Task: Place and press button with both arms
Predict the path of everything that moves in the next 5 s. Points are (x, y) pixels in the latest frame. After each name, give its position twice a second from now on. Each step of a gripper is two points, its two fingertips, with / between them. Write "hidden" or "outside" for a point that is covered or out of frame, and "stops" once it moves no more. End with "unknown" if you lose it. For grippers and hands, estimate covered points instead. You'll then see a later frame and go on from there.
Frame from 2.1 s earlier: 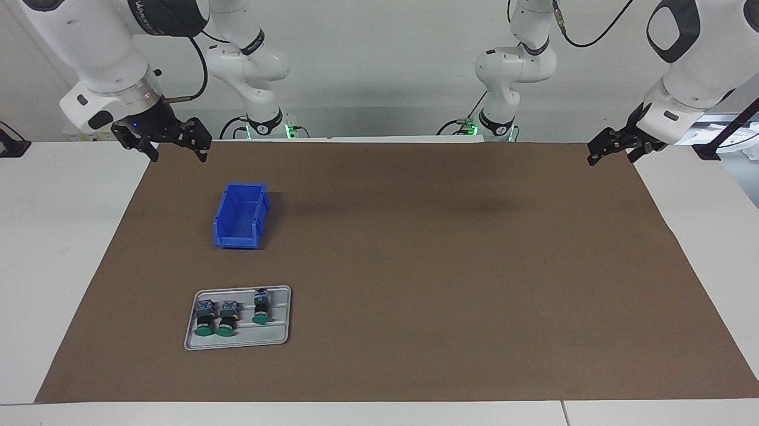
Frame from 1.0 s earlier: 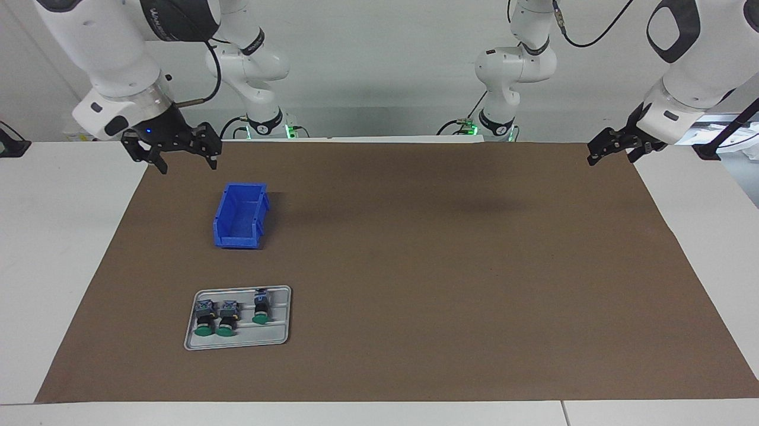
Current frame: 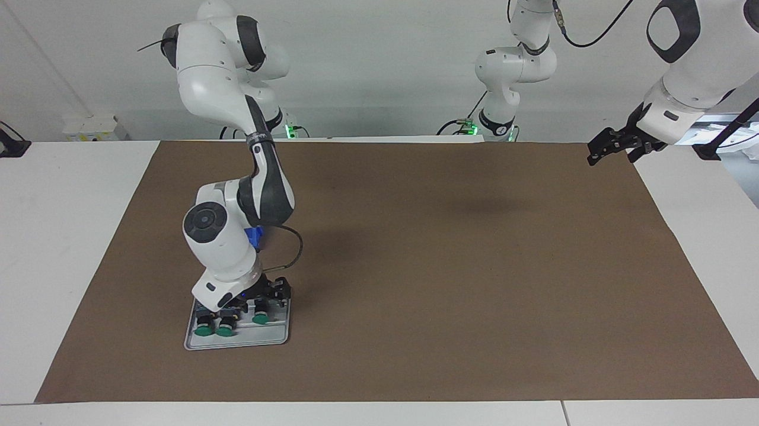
green push button: (261, 308) (260, 307) (259, 306) (313, 273) (370, 237) (396, 232) stops
robot's left gripper: (593, 161)/(631, 158) (593, 161)/(631, 158) (593, 161)/(631, 158) (593, 161)/(631, 158) (593, 161)/(631, 158) (593, 161)/(631, 158) (591, 161)/(629, 158) (592, 162)/(629, 158) (589, 165)/(624, 157) (550, 180)/(577, 163) (487, 192)/(505, 167)
robot's right gripper: (248, 310)/(281, 305) (250, 307)/(281, 302) (253, 302)/(266, 300) (279, 266)/(292, 267) (370, 226)/(381, 232) (404, 226)/(408, 235) (401, 229)/(404, 238) (397, 220)/(405, 240) (342, 193)/(352, 223) (229, 168)/(249, 195) (157, 161)/(199, 169)

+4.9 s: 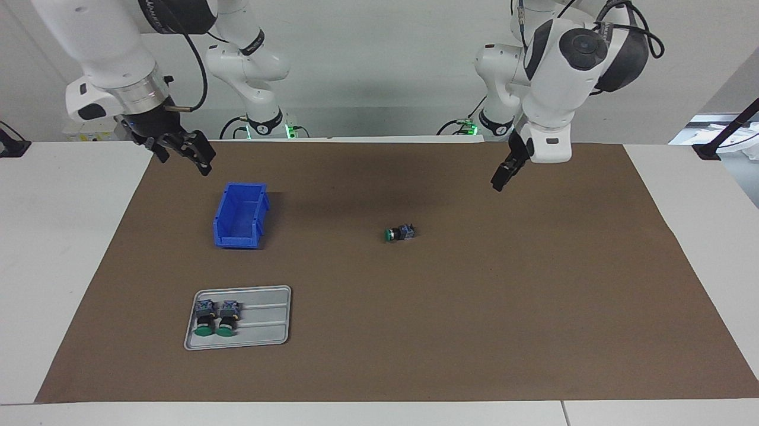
robot's left gripper: (499, 189)/(519, 165) (454, 211)/(461, 183) (445, 213)/(450, 185) (428, 220)/(428, 192) (406, 240)/(399, 213) (400, 245)/(393, 220) (397, 244)/(391, 222) (396, 243)/(391, 225) (392, 239)/(388, 226) (392, 240)/(389, 229) (403, 243)/(399, 231)
robot's right gripper: (166, 160)/(206, 171) (151, 167)/(197, 166) (152, 163)/(198, 160) stops

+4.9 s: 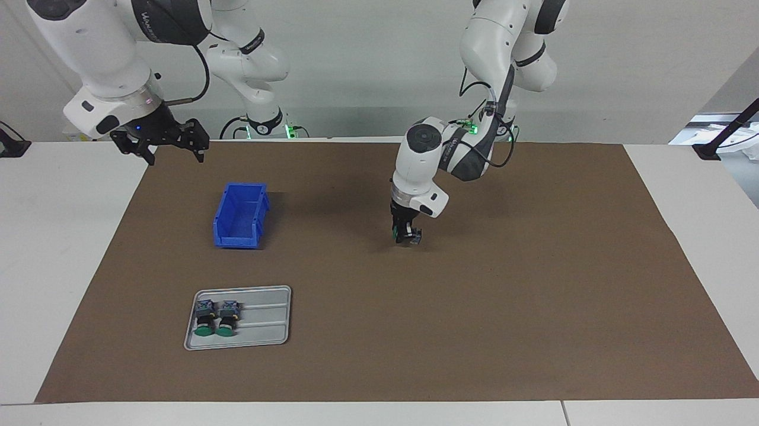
green push button: (406, 235) (419, 239) (416, 240) (414, 241) (412, 243) (425, 242) (427, 242) (427, 246) stops
robot's left gripper: (400, 242)/(396, 231) (413, 247)/(409, 236) (409, 252)/(405, 240) (408, 252)/(404, 239) (406, 248)/(402, 234) (423, 244)/(420, 232) (421, 244)/(418, 232) (422, 249)/(419, 236) (423, 250)/(420, 238) stops

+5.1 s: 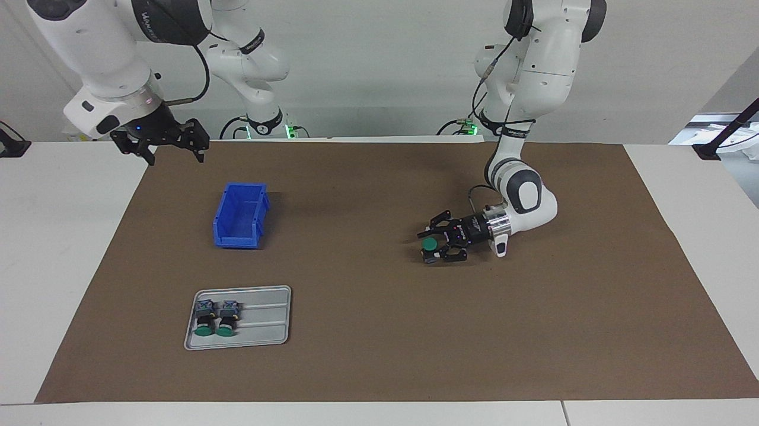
robot's left gripper: (426, 256)/(420, 239) (433, 262)/(421, 233) (441, 256)/(431, 227) (455, 254)/(448, 226) (466, 252)/(466, 228) (470, 253)/(476, 231) (444, 245)/(461, 228) (440, 245)/(450, 240) (439, 244)/(440, 243) (432, 243)/(432, 243) (432, 245)/(432, 244)

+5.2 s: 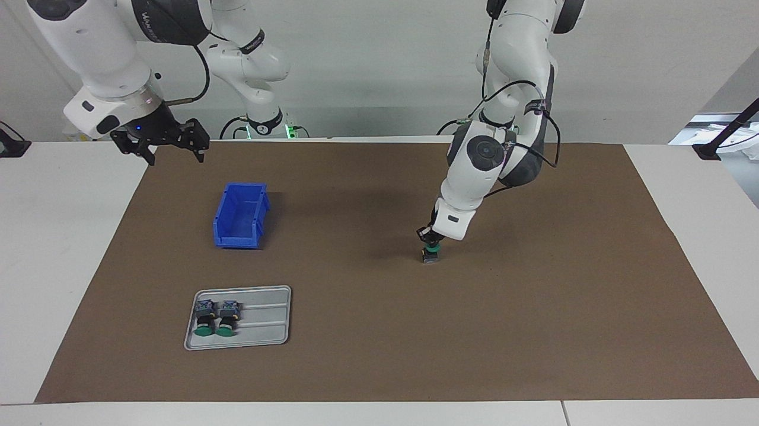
green push button: (432, 251) (432, 251) (432, 251) (432, 251) (432, 251) (432, 251) (432, 251) (432, 251) (432, 251) (431, 251) (399, 247)
robot's left gripper: (432, 245)/(432, 245) (432, 245)/(433, 245) (440, 243)/(441, 243) (482, 239)/(501, 229) (544, 220)/(573, 208) (583, 185)/(617, 175) (595, 166)/(631, 155) (597, 166)/(635, 157) (602, 166)/(638, 157) (599, 166)/(636, 157) (596, 167)/(631, 160)
robot's right gripper: (154, 161)/(200, 159) (154, 161)/(200, 159) (154, 161)/(200, 159) (154, 161)/(200, 158) (242, 174)/(285, 170) (377, 204)/(415, 202) (418, 242)/(452, 239) (418, 257)/(450, 255) (418, 257)/(445, 255) (424, 256)/(444, 254) (403, 258)/(419, 256)

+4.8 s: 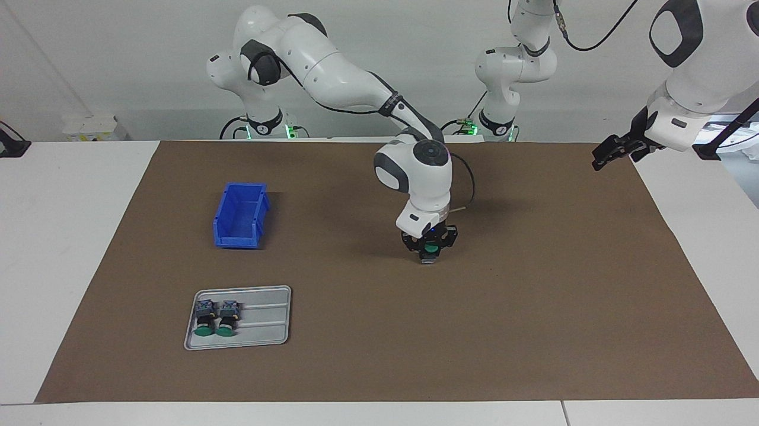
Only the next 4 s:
green push button: (429, 251) (335, 234) (239, 204) (227, 208) (238, 213) (244, 216) stops
robot's right gripper: (421, 257)/(435, 255) (324, 239)/(340, 235) (223, 210)/(238, 202) (228, 217)/(237, 206) (237, 224)/(244, 212) (244, 227)/(250, 214) (235, 228)/(247, 200) (208, 188)/(235, 162) (157, 170)/(203, 156)

